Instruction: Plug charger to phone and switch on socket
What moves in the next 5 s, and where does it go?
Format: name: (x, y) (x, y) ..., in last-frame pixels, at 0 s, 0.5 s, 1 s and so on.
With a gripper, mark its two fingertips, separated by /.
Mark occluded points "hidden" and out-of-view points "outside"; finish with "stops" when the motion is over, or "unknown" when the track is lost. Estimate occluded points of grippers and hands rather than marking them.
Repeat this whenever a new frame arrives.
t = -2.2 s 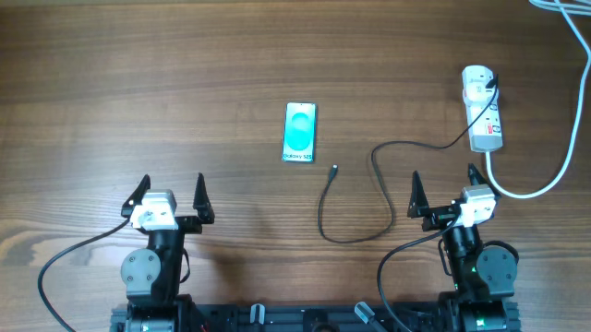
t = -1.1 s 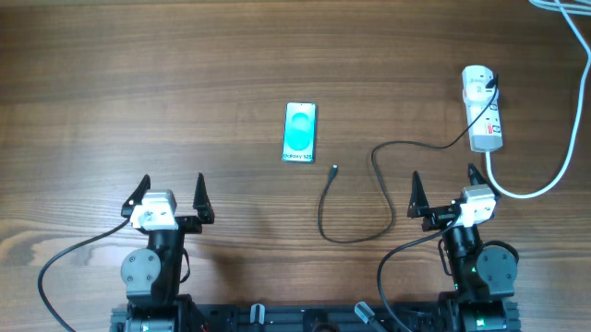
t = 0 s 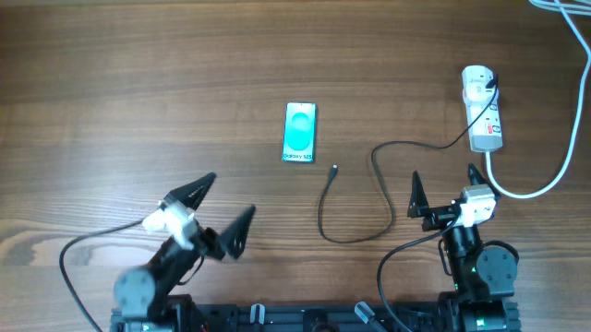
robot's left gripper: (212, 173)/(250, 202) (189, 147)/(231, 174) (240, 133)/(274, 125) (248, 111)/(296, 103) (264, 107)/(306, 98) (271, 129)/(315, 128) (278, 121)/(318, 120) (281, 127)/(321, 131) (279, 128)/(318, 130) stops

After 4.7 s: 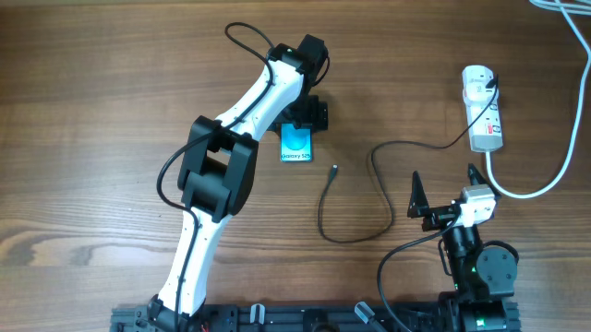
blue-screen smartphone: (296, 132) (296, 132) (295, 133) (294, 133) (295, 137) (295, 138) (294, 139) (293, 139) (292, 141) (310, 146) (296, 119)
robot's left gripper: (277, 129)/(317, 130) (277, 130)/(316, 131) (280, 131)/(311, 132) (277, 136)/(308, 137) (280, 123)/(324, 119) (275, 128)/(316, 122) (275, 139)/(314, 134) (278, 139)/(310, 136) (279, 142)/(308, 139) (288, 151)/(319, 145) (291, 125)/(304, 98)

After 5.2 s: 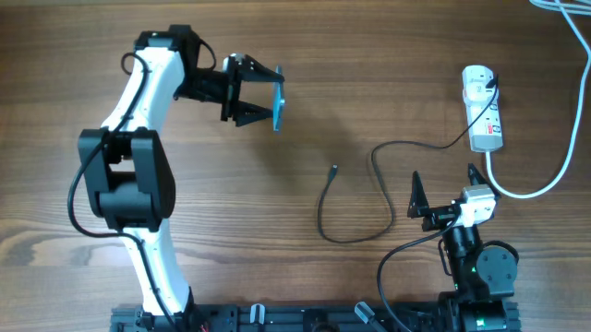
robot's left gripper: (277, 112)/(284, 81) (274, 109)/(277, 77) (276, 104)/(276, 71) stops
robot's right gripper: (416, 173)/(467, 166) (416, 173)/(467, 166) (416, 173)/(467, 166) (416, 173)/(467, 166) (416, 173)/(467, 166) (416, 173)/(467, 165) (400, 178)/(423, 164) (308, 154)/(361, 151) (251, 100)/(296, 97) (263, 98)/(283, 97) (270, 95)/(278, 95)

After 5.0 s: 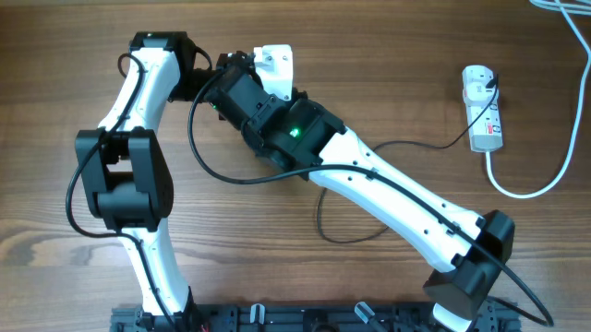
blue-screen smartphone: hidden hidden (297, 92) (288, 92) (281, 93) (277, 93) (275, 94) (207, 87) (185, 104) (180, 108) (180, 108)
robot's left gripper: (276, 105)/(276, 71) (277, 110)/(276, 62) (277, 104)/(275, 64) (278, 105)/(277, 69) (278, 99)/(277, 74) (278, 92)/(277, 83) (278, 94)/(278, 92) (209, 90)/(210, 89) (176, 106)/(177, 105) stops
robot's right gripper: (270, 95)/(278, 95) (274, 95)/(276, 95) (302, 91)/(303, 93) (279, 95)/(280, 97) (278, 92)/(278, 94) (275, 90)/(277, 98) (338, 57)/(369, 107) (341, 133)/(388, 141) (313, 179)/(347, 186) (318, 179)/(336, 184) (325, 179)/(338, 183)

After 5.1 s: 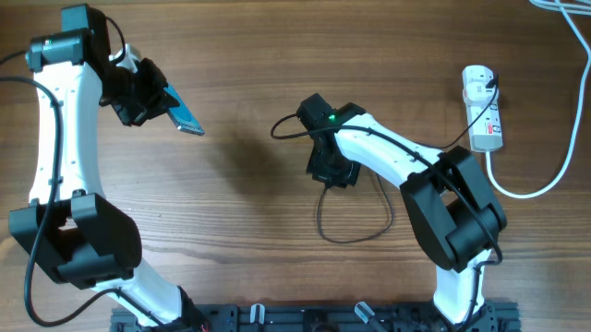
blue-screen smartphone: (180, 108) (180, 108) (213, 84) (250, 71) (283, 77) (293, 79) (293, 80) stops
black charger cable: (380, 179) (380, 179) (378, 175) (375, 171) (371, 168) stops
robot's left gripper: (176, 107)/(177, 106) (176, 107)/(177, 106) (192, 93)/(193, 92) (273, 72)/(274, 72) (292, 81)/(293, 80) (297, 82)/(297, 82) (296, 82)/(297, 82) (299, 84)/(299, 84) (297, 86)/(297, 85) stops
robot's right gripper: (327, 180)/(336, 183) (328, 182)/(333, 184) (329, 181)/(329, 182) (292, 181)/(293, 181) (289, 162)/(290, 162) (291, 151)/(291, 150) stops

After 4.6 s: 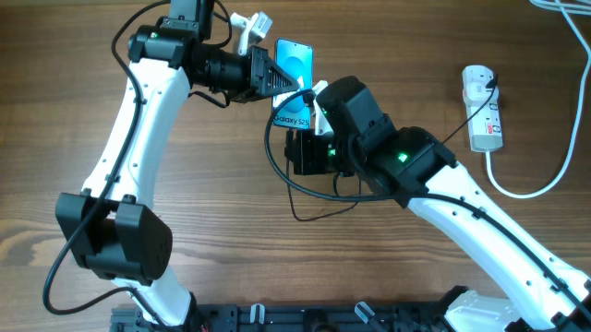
blue-screen smartphone: (293, 84) (291, 84) (290, 85) (292, 100) (298, 116) (295, 96) (306, 121) (311, 135) (308, 136) (305, 138) (302, 139)
black charger cable: (369, 166) (369, 166) (369, 166) (365, 168) (359, 168) (359, 156) (369, 166) (375, 172) stops
robot's left gripper: (296, 87)/(296, 87) (295, 89)/(296, 89) (293, 89)/(294, 88) (288, 94)/(289, 93) (303, 116)/(303, 116) (298, 99)/(298, 99) (308, 123)/(309, 123) (314, 136)/(315, 136) (305, 137)/(312, 135) (285, 142)/(309, 138) (197, 92)/(238, 74)
robot's right gripper: (289, 150)/(289, 150) (288, 149)/(289, 149) (287, 148)/(287, 148) (288, 147)/(332, 145) (377, 134)/(422, 151) (375, 134)/(420, 151) (375, 134)/(419, 150) (375, 134)/(419, 150) (375, 134)/(419, 151) (375, 135)/(420, 152) (463, 108)/(504, 139)

